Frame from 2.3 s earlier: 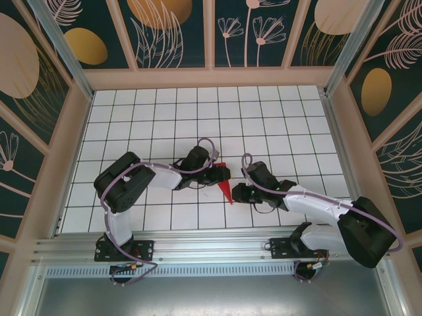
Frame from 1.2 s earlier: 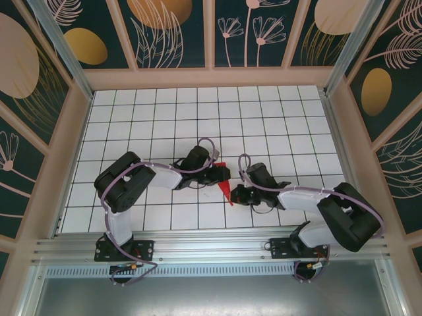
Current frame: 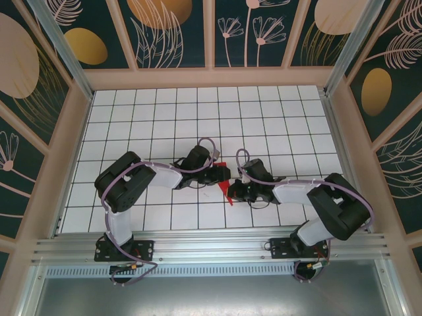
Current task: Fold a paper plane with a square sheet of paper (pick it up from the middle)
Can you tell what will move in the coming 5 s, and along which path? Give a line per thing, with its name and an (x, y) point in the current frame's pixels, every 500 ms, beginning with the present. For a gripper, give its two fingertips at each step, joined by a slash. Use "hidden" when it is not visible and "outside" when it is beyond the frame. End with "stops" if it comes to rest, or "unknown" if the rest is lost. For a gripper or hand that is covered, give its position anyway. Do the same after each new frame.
robot's right gripper: (228, 194)/(228, 194) (230, 195)/(231, 196) (225, 192)/(226, 192) (228, 195)/(228, 195) (231, 199)/(231, 200) (228, 194)/(229, 194) (227, 200)/(228, 200) (231, 204)/(232, 204) (231, 199)/(231, 199) (228, 196)/(228, 196) (228, 196)/(228, 197)

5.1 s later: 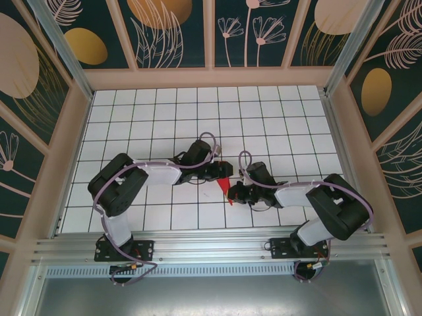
robot's left gripper: (224, 175)/(233, 173) (221, 182)/(228, 180) (224, 182)/(230, 179) (222, 177)/(229, 174) (219, 171)/(226, 167) (217, 166)/(225, 163) (209, 157)/(218, 155) (209, 144)/(217, 143) (217, 169)/(224, 168) (219, 174)/(225, 172) (219, 173)/(225, 172)

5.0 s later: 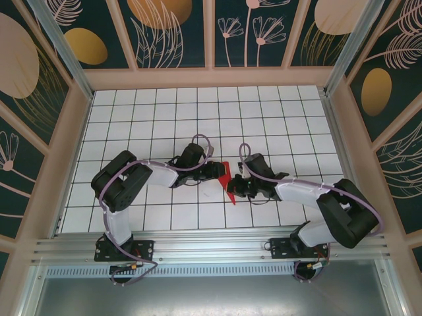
robot's left gripper: (220, 173)/(225, 172) (220, 173)/(226, 171) (220, 173)/(226, 171) (220, 173)/(226, 171) (217, 168)/(225, 166) (225, 174)/(231, 172) (226, 180)/(232, 178) (226, 180)/(232, 178) (226, 180)/(232, 178) (218, 167)/(228, 165) (206, 172)/(218, 170)
robot's right gripper: (227, 190)/(228, 190) (226, 192)/(227, 192) (229, 200)/(229, 200) (230, 206)/(231, 206) (226, 203)/(227, 204) (225, 201)/(226, 201) (225, 201)/(226, 201) (227, 204)/(228, 204) (231, 208)/(231, 208) (240, 182)/(246, 183) (249, 173)/(256, 176)

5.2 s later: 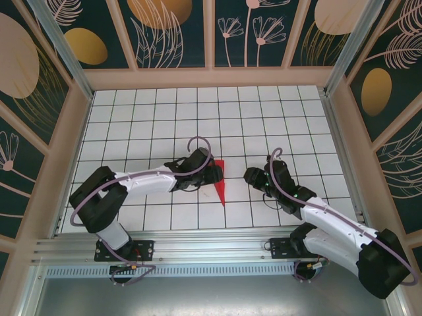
red paper plane: (218, 176) (218, 175) (218, 173) (216, 176) (215, 179) (215, 179) (214, 179) (214, 180) (214, 176) (219, 165) (222, 159)
robot's left gripper: (207, 177)/(219, 174) (211, 175)/(214, 175) (210, 174)/(210, 174) (206, 175)/(206, 175) (206, 178)/(206, 178) (206, 179)/(206, 178) (206, 179)/(206, 179) (206, 179)/(206, 179) (205, 179)/(206, 179) (192, 170)/(201, 166) (182, 174)/(192, 169)
robot's right gripper: (247, 172)/(255, 176) (246, 174)/(253, 177) (239, 178)/(246, 181) (230, 175)/(239, 179) (219, 173)/(228, 177) (215, 179)/(224, 182) (210, 185)/(219, 187) (210, 185)/(216, 186) (215, 186)/(216, 186) (223, 165)/(225, 165) (223, 164)/(226, 164)

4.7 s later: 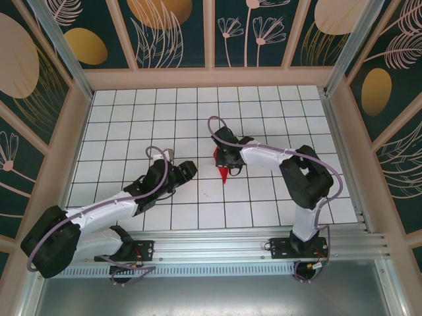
red paper plane: (222, 159) (222, 160) (217, 163) stops
robot's left gripper: (186, 171)/(195, 166) (182, 174)/(191, 169) (180, 174)/(190, 169) (179, 174)/(189, 169) (178, 172)/(189, 167) (170, 169)/(184, 163) (133, 161)/(156, 154) (103, 159)/(126, 148) (105, 153)/(129, 146) (104, 147)/(127, 139) (106, 146)/(130, 139)
robot's right gripper: (224, 162)/(226, 162) (224, 164)/(226, 164) (217, 169)/(220, 169) (216, 169)/(220, 169) (213, 162)/(222, 162) (223, 140)/(237, 142) (288, 144)/(307, 152) (290, 154)/(308, 159) (286, 145)/(305, 147) stops

